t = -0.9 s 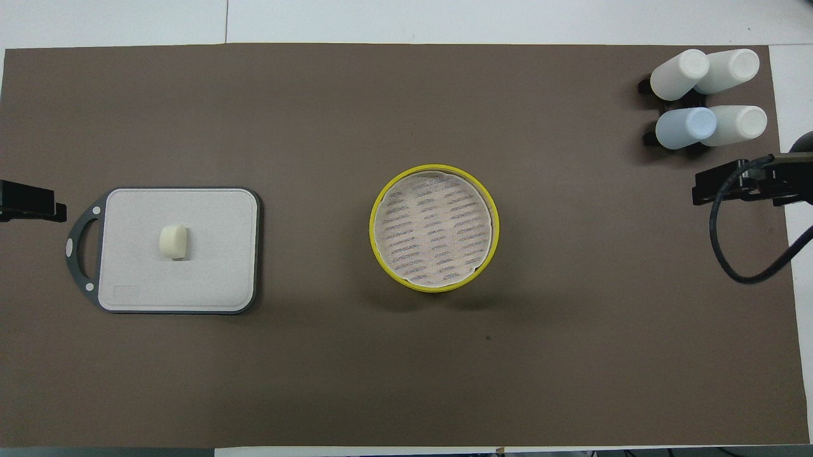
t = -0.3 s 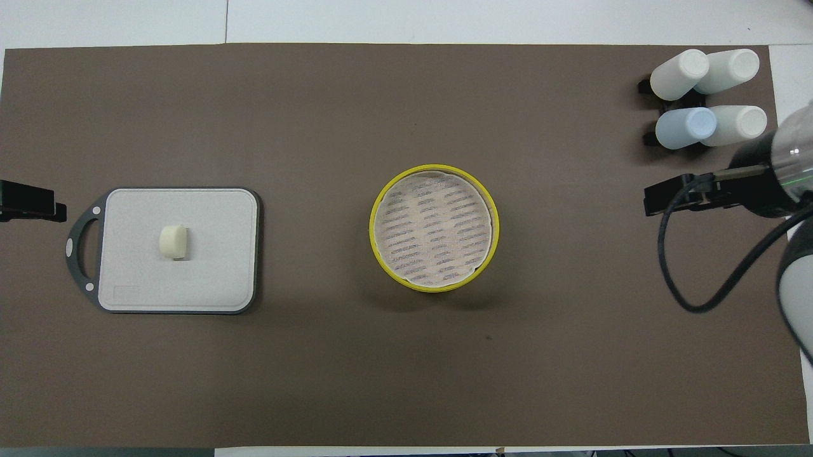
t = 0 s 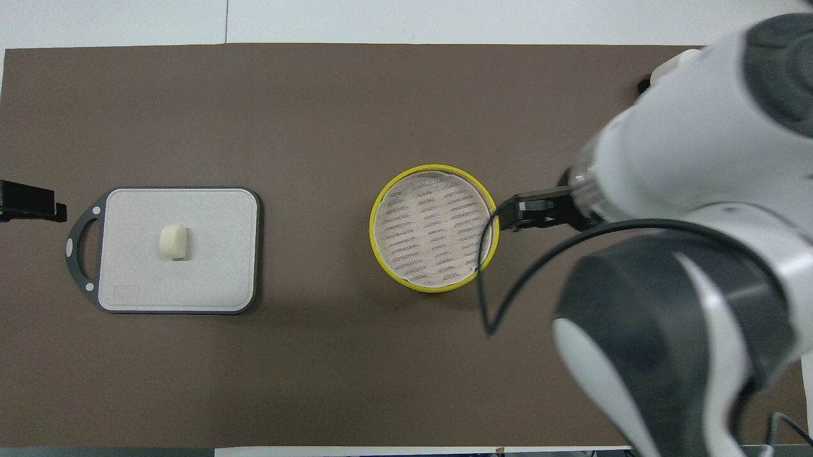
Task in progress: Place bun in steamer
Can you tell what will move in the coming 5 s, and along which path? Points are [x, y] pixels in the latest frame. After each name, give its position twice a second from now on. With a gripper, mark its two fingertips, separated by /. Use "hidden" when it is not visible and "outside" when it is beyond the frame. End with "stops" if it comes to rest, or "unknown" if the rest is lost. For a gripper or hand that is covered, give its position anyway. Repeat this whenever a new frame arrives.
white bun: [174, 241] [174, 241] [174, 241] [176, 241] [177, 241] [172, 233] [198, 206] [286, 175] hidden hidden hidden
yellow-rimmed steamer lid: [434, 227] hidden [434, 227] [435, 227] [456, 216] [548, 182] [656, 157] [686, 162] [683, 163] [680, 164] [676, 163]
robot's left gripper: [57, 212]/outside [114, 227]/[58, 236] [173, 247]/[127, 250] [197, 246]/[153, 246] [195, 250]/[155, 250] [183, 248]/[169, 247] [190, 217]/[175, 219] [324, 189]/[308, 194] [418, 225]/[402, 227] [426, 224]/[401, 227] [428, 218]/[382, 225]
robot's right gripper: [582, 216]/[514, 223] [418, 213]/[361, 218] [400, 228]/[351, 233] [390, 236]/[366, 238] [377, 234]/[373, 235] [470, 190]/[465, 191] [613, 182]/[608, 184] [627, 191]/[622, 193] [626, 194]/[621, 196] stops

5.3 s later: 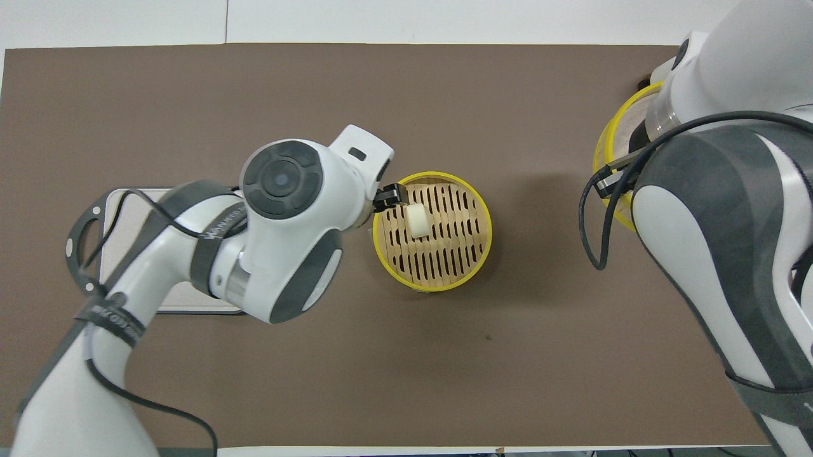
yellow-rimmed steamer lid: [673, 161] [543, 180] [453, 205] [439, 219] [436, 227] stops
robot's left gripper: [384, 197]/[334, 211] [200, 164]/[147, 189] [94, 193]/[35, 209] [73, 222]/[10, 228] [76, 227]/[13, 232] [91, 220]/[31, 224] [78, 208]/[14, 212] [70, 212]/[4, 215] stops
robot's right gripper: [617, 191]/[612, 193] [461, 207]/[456, 208] [381, 222]/[376, 223] [382, 232]/[377, 233] [375, 240]/[371, 240] [376, 241]/[371, 241] [395, 234]/[361, 239] [555, 189]/[495, 187] [698, 192]/[629, 196] [751, 198]/[678, 198] [751, 196]/[678, 195]

